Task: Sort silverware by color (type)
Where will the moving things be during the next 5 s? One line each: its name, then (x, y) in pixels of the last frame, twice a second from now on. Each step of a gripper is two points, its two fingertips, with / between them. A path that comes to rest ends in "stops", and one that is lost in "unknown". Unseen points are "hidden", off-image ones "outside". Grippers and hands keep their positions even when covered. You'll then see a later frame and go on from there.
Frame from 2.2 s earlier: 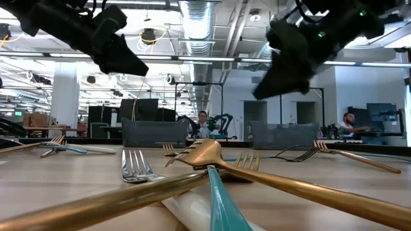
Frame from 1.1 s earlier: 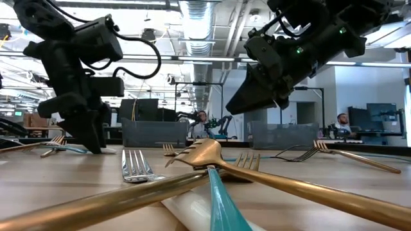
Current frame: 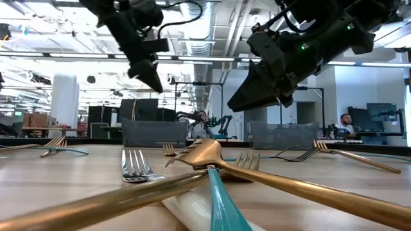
white-handled fork: (148, 88) (161, 110) (157, 134) (154, 142) stops
robot's left gripper: (162, 91)/(162, 92) (172, 112)/(173, 113) (170, 113)/(170, 117) (168, 109)/(169, 113) (185, 87)/(186, 85) (196, 80)/(195, 75) (198, 55)/(191, 46) (200, 53)/(195, 46) (200, 53)/(195, 46) (197, 60)/(193, 53) (197, 61)/(192, 54)
robot's right gripper: (229, 106)/(233, 110) (229, 106)/(234, 109) (231, 107)/(235, 111) (232, 109)/(237, 112) (252, 74)/(255, 80) (237, 57)/(238, 66) (320, 107)/(322, 110) outside outside outside outside

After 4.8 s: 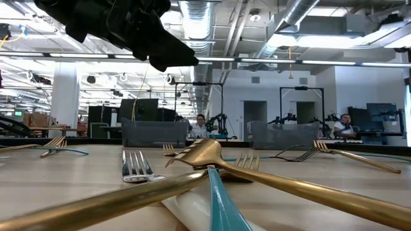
white-handled fork: hidden (388, 98) (347, 72) (306, 47) (273, 27) hidden (231, 40) (206, 59) (176, 84) (156, 114) (150, 141)
gold fork: hidden (405, 107) (393, 127) (381, 147) (371, 164) stops
teal-handled fork: hidden (377, 117) (366, 131) (354, 145) (345, 157) stops
robot's left gripper: (197, 61)/(192, 55) (197, 61)/(193, 54) (201, 49)/(198, 41) (207, 27)/(202, 17) (240, 36)/(238, 24) (248, 21)/(249, 8) (244, 37)/(245, 35) (209, 67)/(210, 67) (164, 102)/(164, 104) (157, 105)/(157, 109) (154, 106)/(156, 112)
robot's right gripper: outside (366, 83)/(367, 83) (309, 47)/(310, 46) (288, 29)/(289, 29) outside outside outside (234, 1)/(240, 3) (247, 13)/(252, 14) (287, 39)/(292, 39) (317, 56)/(321, 55)

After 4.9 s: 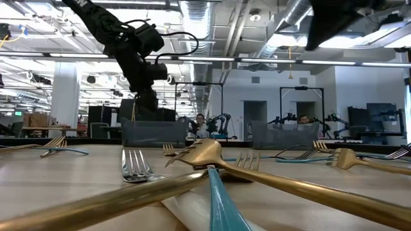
teal-handled fork: hidden hidden hidden hidden hidden hidden (385, 119) (321, 87) (286, 83) (283, 103) (284, 134)
robot's left gripper: (153, 105)/(155, 111) (168, 107)/(170, 111) (177, 107)/(178, 108) (173, 106)/(172, 108) (180, 101)/(180, 102) (182, 100)/(182, 101) (182, 99)/(182, 101) (181, 100)/(182, 101) (180, 100)/(181, 101) (179, 99)/(181, 102) (177, 101)/(180, 103)
robot's right gripper: (307, 49)/(311, 49) (379, 88)/(386, 87) (361, 135)/(375, 137) (410, 147)/outside outside outside (390, 119)/(390, 119) (302, 79)/(302, 79) (277, 79)/(277, 79) (275, 100)/(274, 99) (274, 105)/(274, 104)

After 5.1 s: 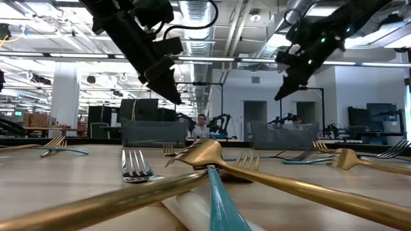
robot's left gripper: (176, 102)/(179, 103) (178, 99)/(181, 100) (176, 96)/(174, 93) (130, 107)/(122, 108) (167, 88)/(161, 91) (101, 105)/(94, 103) (12, 103)/outside outside outside outside outside
robot's right gripper: (275, 100)/(275, 99) (327, 108)/(328, 109) (320, 92)/(323, 94) (305, 70)/(308, 76) (265, 85)/(269, 90) (255, 93)/(260, 98) (216, 91)/(221, 97) stops

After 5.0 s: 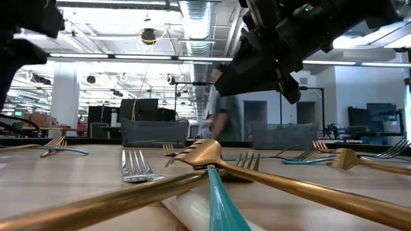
gold fork: (184, 155) (184, 155) (184, 155) (184, 155) (184, 155) (184, 155) (184, 155) (187, 150) (201, 124) (213, 106) (217, 66)
robot's left gripper: outside outside outside outside (44, 72)/(35, 80) (73, 83)/(68, 86) (95, 85)/(92, 83) (107, 89)/(104, 87) (114, 82)/(113, 79) (134, 83)/(131, 80) (163, 57)/(157, 50)
robot's right gripper: (216, 88)/(221, 94) (216, 88)/(220, 94) (215, 87)/(220, 93) (215, 87)/(220, 93) (210, 86)/(215, 92) (177, 129)/(184, 131) (174, 153)/(190, 152) (182, 162)/(184, 162) (201, 117)/(202, 117) (197, 97)/(197, 97) (195, 37)/(195, 39)

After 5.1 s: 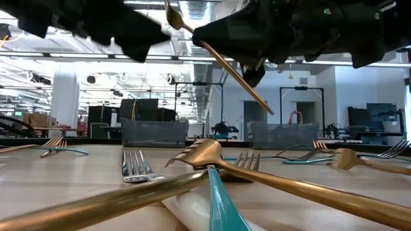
gold fork: (217, 56) (213, 40) (211, 36) (212, 35) (210, 37) (205, 44) hidden (6, 4) hidden hidden hidden
robot's left gripper: (168, 36)/(159, 27) (173, 21)/(164, 12) (178, 14)/(166, 0) (189, 18)/(174, 6) outside outside (160, 40)/(160, 40) (31, 3)/(31, 3) outside (21, 44)/(12, 29) (60, 99)/(62, 97)
robot's right gripper: (196, 37)/(196, 38) (192, 17)/(192, 19) (191, 12)/(190, 14) (190, 13)/(189, 15) (191, 9)/(191, 11) (190, 14)/(190, 16) (188, 28)/(190, 37) (189, 52)/(192, 62) (189, 54)/(192, 64) (189, 51)/(192, 62) (191, 74)/(195, 84)

